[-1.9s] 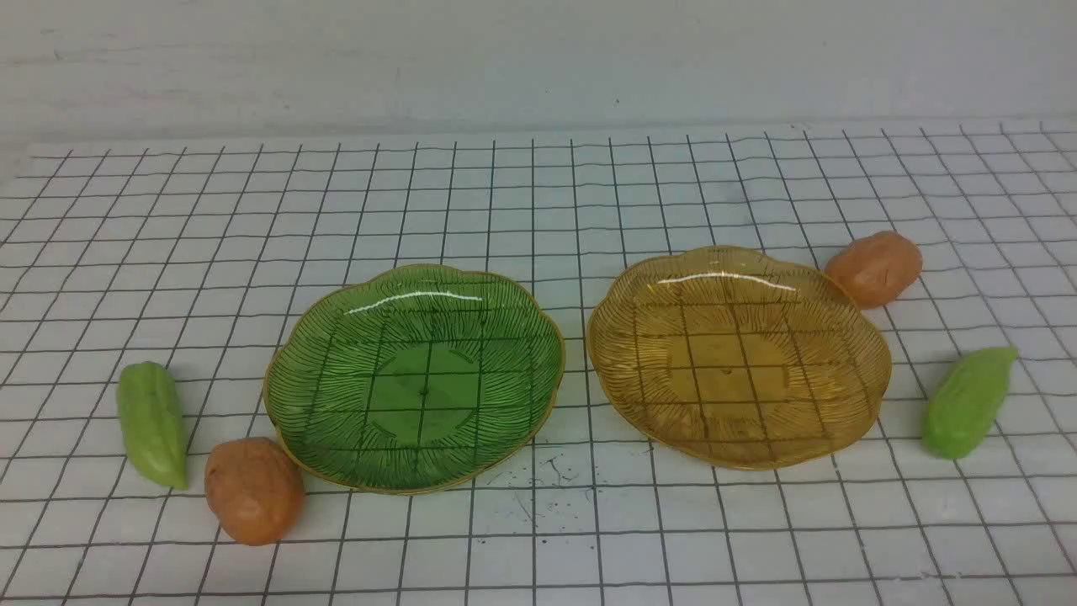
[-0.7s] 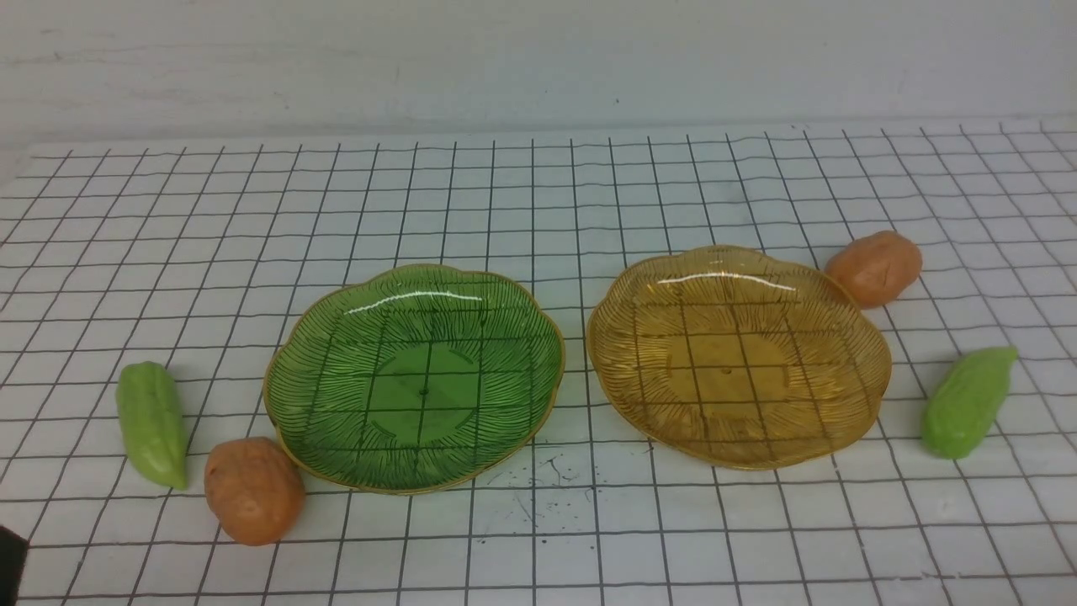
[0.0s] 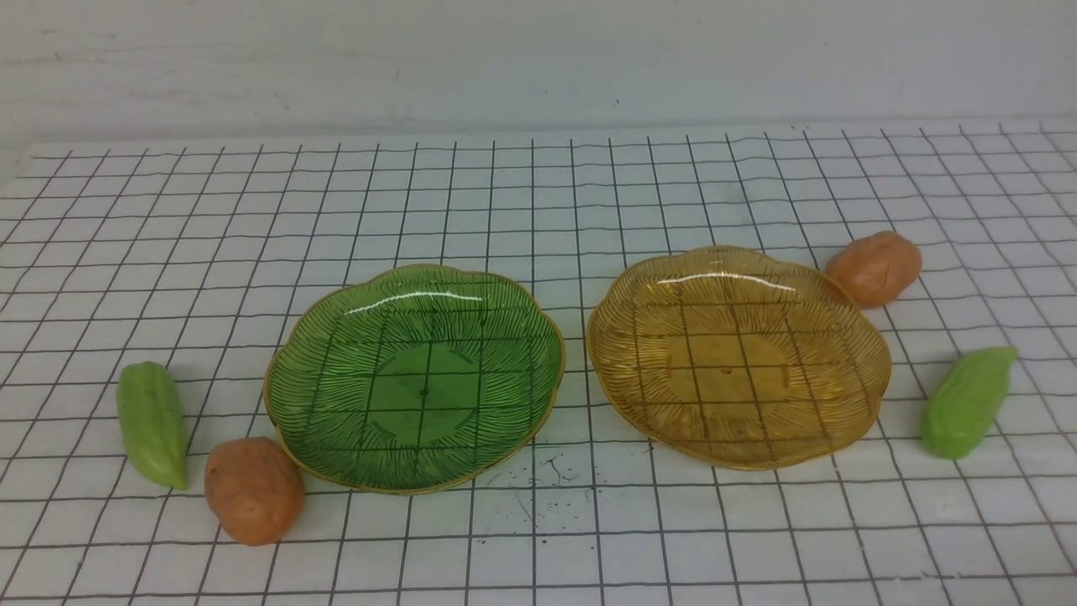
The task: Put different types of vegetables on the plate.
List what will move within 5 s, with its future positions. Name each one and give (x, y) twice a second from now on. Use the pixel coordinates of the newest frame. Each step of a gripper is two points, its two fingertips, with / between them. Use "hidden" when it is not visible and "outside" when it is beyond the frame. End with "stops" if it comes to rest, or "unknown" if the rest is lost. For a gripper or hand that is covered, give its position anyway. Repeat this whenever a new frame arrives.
green gourd: (151, 423) (151, 423) (151, 423) (151, 423) (208, 394) (302, 346) (396, 299) (415, 329) (361, 351) (334, 343) (335, 343)
green gourd: (969, 402) (969, 402) (969, 402) (969, 402) (969, 402) (969, 402) (969, 402) (969, 402) (966, 400) (867, 386) (704, 364)
robot's left gripper: outside (73, 410)/(73, 410) (60, 346)/(61, 345) (73, 383)/(122, 365) (109, 428)/(182, 397) (140, 394)/(186, 373) (359, 247)/(399, 241) (395, 310)/(438, 316) (359, 346)/(421, 353) (324, 259)/(324, 259) (170, 375)/(170, 375)
robot's right gripper: outside outside outside outside outside outside (1063, 347)/(1063, 347) outside (962, 384)/(1044, 419) (942, 393)/(984, 417) (815, 267)/(858, 287)

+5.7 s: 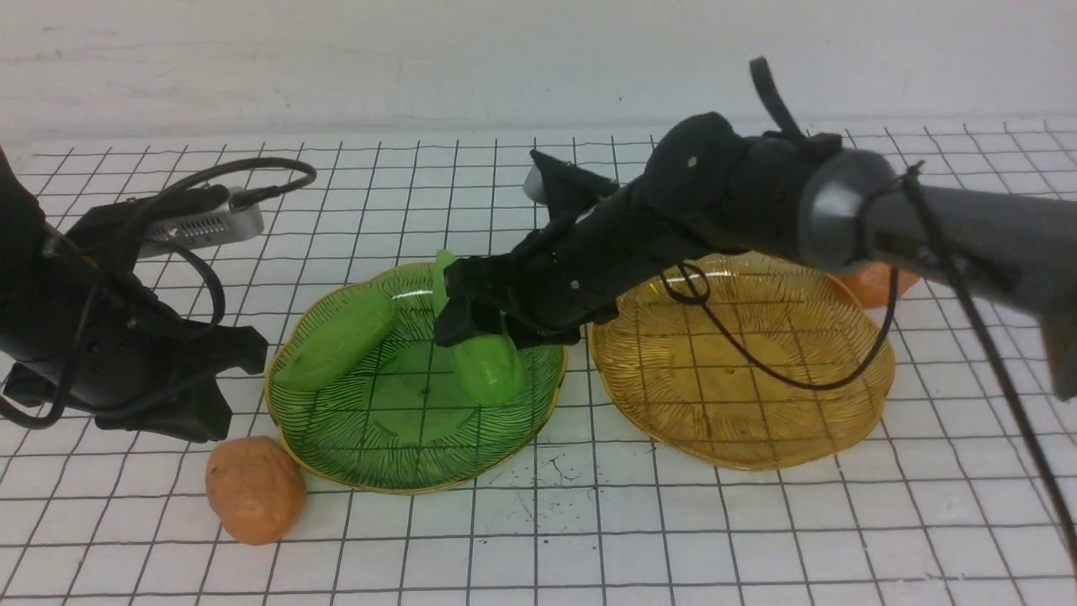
green gourd: (337, 342) (345, 343) (371, 350) (365, 348) stops
green gourd: (476, 333) (406, 380) (394, 389) stops
brown potato: (254, 490) (254, 490) (254, 490) (236, 489) (224, 436) (501, 286) (676, 319) (676, 333) (669, 337) (666, 335) (676, 335)
brown potato: (875, 269) (875, 269) (875, 269) (875, 269) (875, 269) (875, 269) (875, 269) (874, 268) (889, 249) (896, 194) (840, 213)
robot's left gripper: (210, 427)/(229, 425) (166, 464)/(250, 453) (198, 481)/(280, 468) (210, 491)/(282, 478) (120, 434)/(205, 432) (495, 241)/(564, 251) (654, 295)/(714, 308) (645, 305)/(721, 322) (649, 335)/(694, 346) (606, 213)/(606, 213) (424, 141)/(424, 141)
robot's right gripper: (432, 346)/(488, 353) (437, 300)/(495, 304) (445, 227)/(500, 228) (452, 229)/(506, 229) (641, 79)/(701, 82) (982, 25)/(1050, 42) (891, 191)/(951, 219) (868, 230)/(924, 270) (852, 255)/(900, 290) (906, 93)/(968, 121) (779, 283)/(844, 291)

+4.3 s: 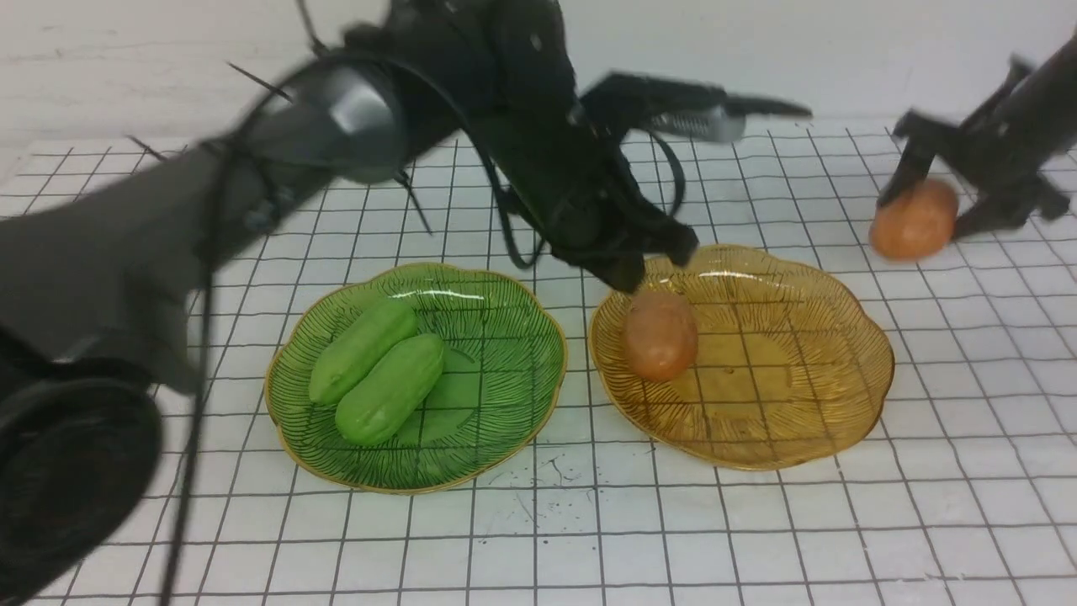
brown potato: (914, 221) (870, 155) (796, 299) (778, 328) (803, 328) (803, 328) stops
robot's left gripper: (635, 287)/(636, 287) (492, 153)/(492, 153) (367, 180)/(367, 180) (286, 147)/(286, 147) (148, 225)/(148, 225) (101, 296)/(101, 296) outside outside outside outside outside
robot's right gripper: (883, 207)/(937, 238) (811, 193)/(878, 206) (752, 309)/(831, 317) (820, 189)/(851, 190) outside outside outside stops

